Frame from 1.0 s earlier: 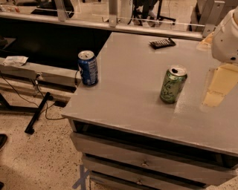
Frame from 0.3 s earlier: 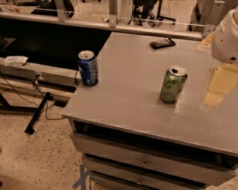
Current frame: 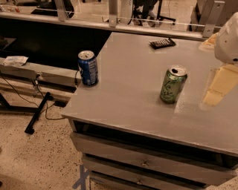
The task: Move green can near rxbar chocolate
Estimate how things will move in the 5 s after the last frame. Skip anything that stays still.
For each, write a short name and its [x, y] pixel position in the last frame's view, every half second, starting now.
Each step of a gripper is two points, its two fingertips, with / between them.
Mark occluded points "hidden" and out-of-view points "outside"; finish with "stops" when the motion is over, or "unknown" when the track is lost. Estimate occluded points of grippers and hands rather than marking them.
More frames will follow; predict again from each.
green soda can: [173, 84] [173, 84] [173, 84] [173, 84] [173, 84] [177, 76] [183, 68] [179, 58] [175, 35] [173, 28] [175, 32]
white robot gripper with yellow fingers: [204, 107]/[200, 48] [192, 103]/[198, 54] [178, 101]/[188, 59] [169, 98]/[180, 63] [160, 89]/[170, 67] [164, 81]/[175, 60] [170, 69]/[180, 50] [166, 60]/[176, 42] [163, 34]/[173, 20] [162, 27]/[172, 15] [165, 30]/[174, 20]

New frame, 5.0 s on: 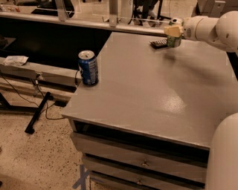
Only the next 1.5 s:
green soda can: [175, 32] [176, 37] stops
white robot gripper with yellow fingers: [165, 30]/[174, 20] [166, 33]/[176, 24] [166, 33]/[176, 25] [163, 35]/[180, 26]

